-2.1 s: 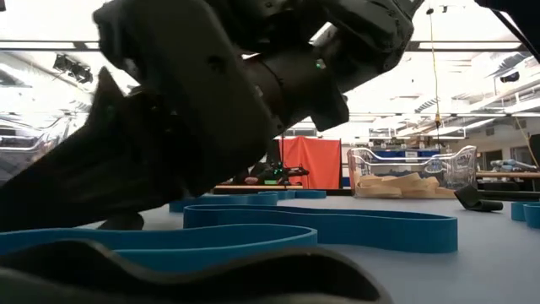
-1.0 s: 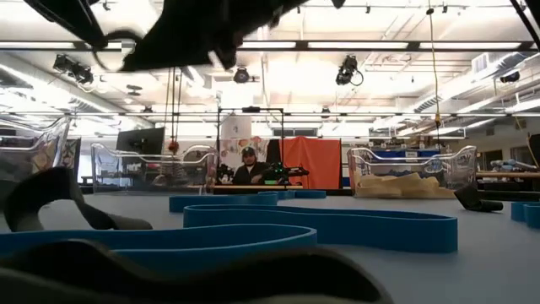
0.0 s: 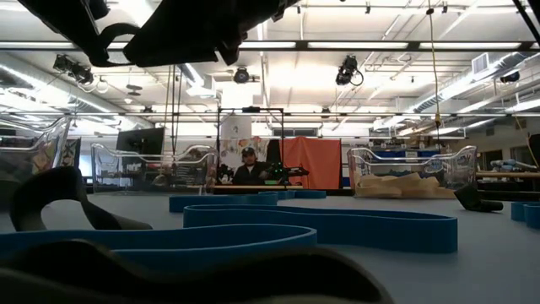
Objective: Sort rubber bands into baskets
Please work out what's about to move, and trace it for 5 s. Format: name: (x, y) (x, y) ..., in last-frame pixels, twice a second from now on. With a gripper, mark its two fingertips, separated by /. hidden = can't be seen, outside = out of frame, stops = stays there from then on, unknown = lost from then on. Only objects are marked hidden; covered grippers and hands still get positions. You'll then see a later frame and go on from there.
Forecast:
black rubber band: (118, 45) (38, 52) hidden hidden hidden hidden hidden hidden hidden hidden hidden
black rubber band: (74, 203) (74, 203) (74, 203) (74, 203) (74, 203) (74, 203) (76, 205) (73, 194) (69, 129) (45, 53) (3, 41)
robot's left gripper: (101, 57)/(100, 57) (32, 64)/(32, 64) outside outside (60, 15)/outside (163, 136)/(119, 118) (128, 176)/(77, 169) (79, 230)/(59, 232) (113, 134)/(112, 134) (56, 70)/(56, 70) outside
robot's right gripper: (129, 55)/(138, 61) (170, 152)/(189, 158) (182, 160)/(187, 177) (173, 76)/(158, 123) (175, 141)/(184, 159) (260, 137)/(266, 146) (320, 131)/(321, 145) (318, 124)/(318, 141) (323, 123)/(322, 138) stops

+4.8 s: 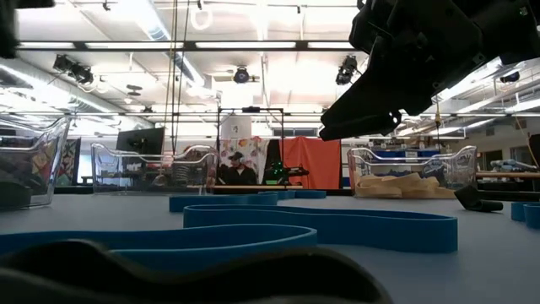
black rubber band: (190, 279) (190, 279) (190, 279) (190, 279) (190, 279) (190, 279) (190, 279) (190, 279) (190, 279) (190, 279) (169, 190)
robot's left gripper: (1, 55)/outside outside outside outside outside (25, 58)/(4, 54) outside (189, 11)/outside (219, 87)/outside outside (169, 294)/(161, 299)
robot's right gripper: (323, 124)/(321, 138) (323, 123)/(321, 137) (322, 122)/(320, 137) (324, 121)/(322, 137) (327, 117)/(322, 136) (310, 71)/(303, 101) (314, 100)/(304, 120) (334, 121)/(326, 139) (342, 126)/(333, 145) (344, 130)/(336, 149) (344, 130)/(336, 148)

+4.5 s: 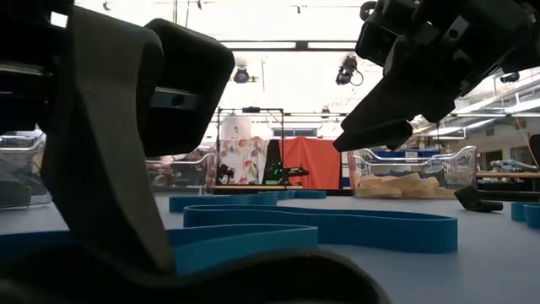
black rubber band: (190, 279) (169, 190) (148, 101) (55, 64) hidden hidden hidden hidden hidden hidden hidden
curled black rubber band: (478, 200) (478, 200) (478, 200) (478, 200) (478, 199) (478, 199) (474, 200) (468, 200) (476, 196) (426, 146) (356, 98)
robot's left gripper: outside (169, 294)/(161, 299) (192, 83)/(191, 82) (38, 54)/(37, 53) outside outside outside outside (29, 55)/(25, 40) (102, 8)/outside outside
robot's right gripper: (344, 130)/(336, 149) (344, 130)/(336, 148) (379, 176)/(369, 187) (466, 198)/(459, 203) (503, 204)/(497, 204) (512, 206)/(507, 206) (513, 207)/(506, 205) (488, 206)/(489, 201) (479, 202)/(481, 200) (426, 173)/(426, 173) (351, 93)/(352, 94)

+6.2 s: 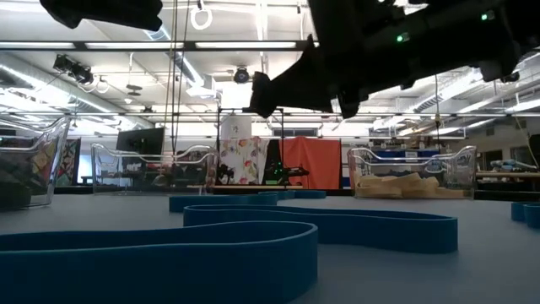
curled black rubber band: (262, 95) (248, 85) (251, 80) (253, 74) (255, 72) (254, 82) (257, 83) (242, 119) (209, 177) (184, 186) (159, 194)
robot's left gripper: (161, 25)/(162, 10) (174, 36)/(179, 22) (228, 79)/(240, 72) (251, 81)/(264, 79) (250, 78)/(258, 76) (244, 72)/(254, 71) (257, 84)/(258, 84) (254, 71)/(254, 71) (195, 22)/(195, 22) (182, 135)/(189, 135) (163, 173)/(166, 178)
robot's right gripper: (257, 99)/(257, 99) (244, 90)/(244, 91) (246, 84)/(247, 85) (246, 77)/(247, 78) (249, 83)/(250, 84) (250, 85)/(251, 85) (249, 82)/(250, 83) (247, 79)/(254, 85) (287, 76)/(305, 72) (266, 128)/(278, 131) (271, 117)/(280, 122)

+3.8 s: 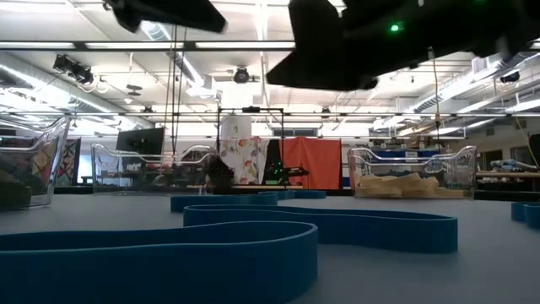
curled black rubber band: (219, 174) (194, 182) (169, 191) (157, 196) (165, 195) (175, 194) (179, 194) (179, 194) (149, 172) (98, 112) hidden
robot's left gripper: (226, 28)/(226, 28) (184, 95)/(186, 95) (166, 165)/(174, 169) (134, 199)/(130, 208) (154, 194)/(151, 200) (165, 192)/(163, 198) (180, 180)/(171, 190) (181, 190)/(174, 197) (163, 192)/(163, 192) (108, 102)/(108, 102) (17, 75)/(16, 75)
robot's right gripper: (266, 80)/(282, 84) (267, 116)/(280, 118) (269, 116)/(279, 121) (271, 117)/(280, 123) (270, 121)/(280, 126) (273, 129)/(282, 133) (272, 129)/(281, 133) (273, 131)/(282, 134) (275, 133)/(283, 135) (383, 167)/(375, 162) (480, 155)/(461, 155)

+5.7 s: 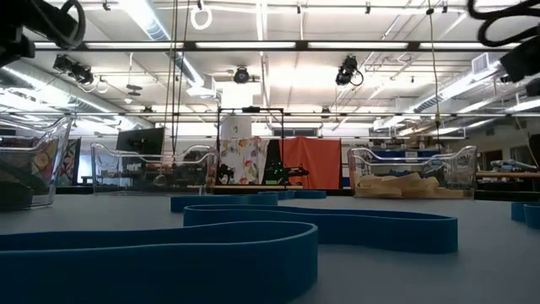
black rubber band: hidden hidden hidden (508, 89) (377, 77) (365, 89) (349, 81) (348, 84) (276, 66) (158, 34) (40, 2)
robot's left gripper: outside (4, 97)/outside (102, 63)/(103, 56) (188, 24)/(192, 8) (293, 17)/(308, 3) (335, 32)/(354, 14) (342, 41)/(359, 23) (350, 32)/(351, 31) (252, 40)/(252, 39) (62, 34)/(61, 33) outside
robot's right gripper: outside outside outside outside (406, 59)/(406, 59) (360, 49)/(359, 49) (354, 42)/(353, 42) (355, 43)/(355, 44) (422, 67)/(413, 77) (525, 13)/(500, 38) (524, 34)/(502, 54)

